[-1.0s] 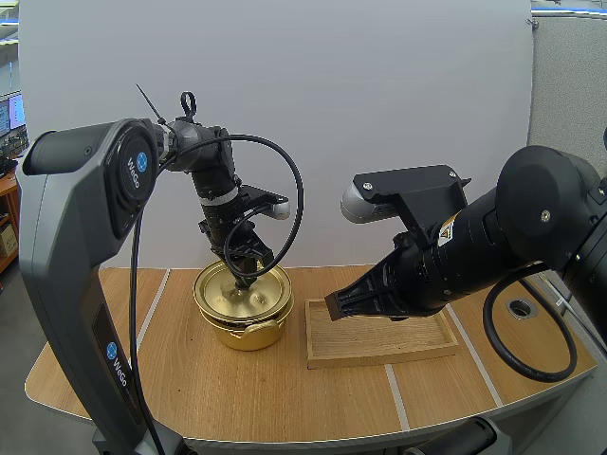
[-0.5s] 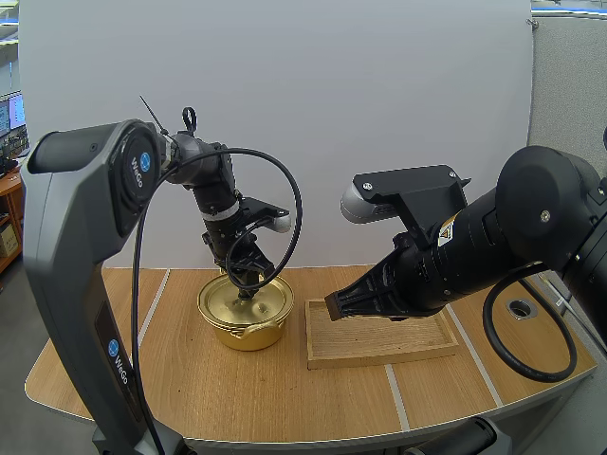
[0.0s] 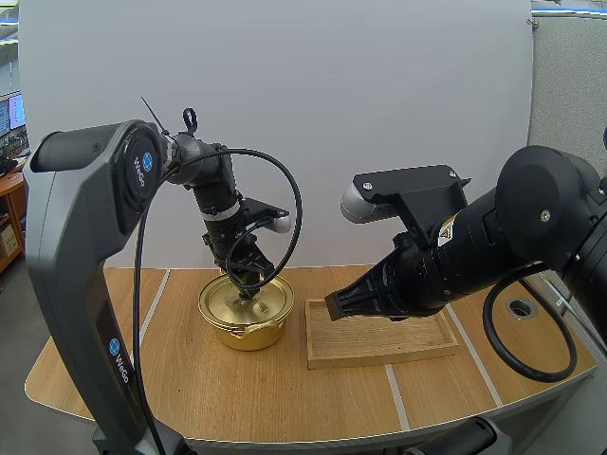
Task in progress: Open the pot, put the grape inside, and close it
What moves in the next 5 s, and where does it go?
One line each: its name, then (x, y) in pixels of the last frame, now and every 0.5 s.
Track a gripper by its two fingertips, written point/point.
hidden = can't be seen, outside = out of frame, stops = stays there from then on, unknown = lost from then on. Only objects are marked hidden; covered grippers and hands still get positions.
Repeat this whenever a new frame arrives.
left gripper: (246, 299)/(249, 289) (239, 240)/(237, 238) (232, 182)/(225, 187) (226, 123)/(213, 136) (192, 86)/(188, 85) (164, 124)/(161, 120) (160, 214)/(160, 207) (187, 283)/(187, 277) (208, 316)/(209, 311) (221, 343)/(221, 338) (233, 370)/(233, 366)
right gripper: (330, 310)/(328, 304) (330, 310)/(328, 304) (330, 310)/(328, 304) (330, 310)/(328, 304) (327, 310)/(325, 304) (333, 294)/(331, 288) (365, 254)/(363, 248) (385, 237)/(382, 231) (379, 269)/(377, 263) (369, 317)/(368, 312) (360, 366)/(359, 361)

